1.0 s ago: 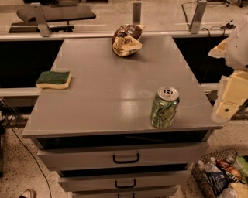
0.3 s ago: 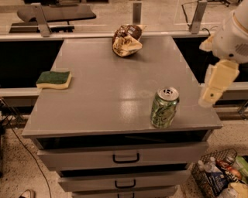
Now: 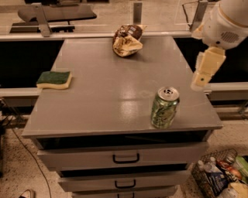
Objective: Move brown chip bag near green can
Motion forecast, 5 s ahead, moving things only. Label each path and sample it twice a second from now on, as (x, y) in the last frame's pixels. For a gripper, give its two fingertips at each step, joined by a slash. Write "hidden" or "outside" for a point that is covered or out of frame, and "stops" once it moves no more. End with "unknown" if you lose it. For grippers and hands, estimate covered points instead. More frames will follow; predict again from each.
robot gripper: (196, 89)/(193, 35) (181, 72)/(182, 22) (171, 65)/(177, 17) (163, 63)/(175, 16) (151, 62)/(166, 21) (137, 60)/(154, 26) (125, 55)/(140, 28) (121, 53)/(135, 29) (119, 51)/(131, 31) (122, 48)/(129, 37) (128, 45)/(130, 40)

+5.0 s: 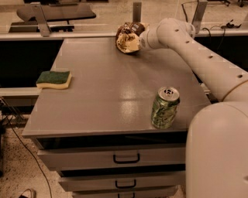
brown chip bag: (131, 38) (133, 38) (134, 39) (134, 42) (139, 49) (147, 57) (153, 64) (160, 70) (163, 77) (163, 81) (164, 82)
robot gripper: (128, 45)/(130, 40) (130, 45)/(132, 40) (133, 44)/(134, 39) (133, 47)/(136, 42) (141, 55)/(144, 49) (153, 64)/(155, 57) (164, 70)/(166, 63) (176, 76)/(176, 69) (181, 85)/(181, 77) (182, 90)/(183, 81) (182, 94)/(183, 84)

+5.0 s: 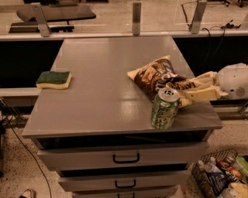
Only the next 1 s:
robot gripper: (182, 94)/(183, 84) (187, 102)/(191, 72) (203, 102)/(207, 58)

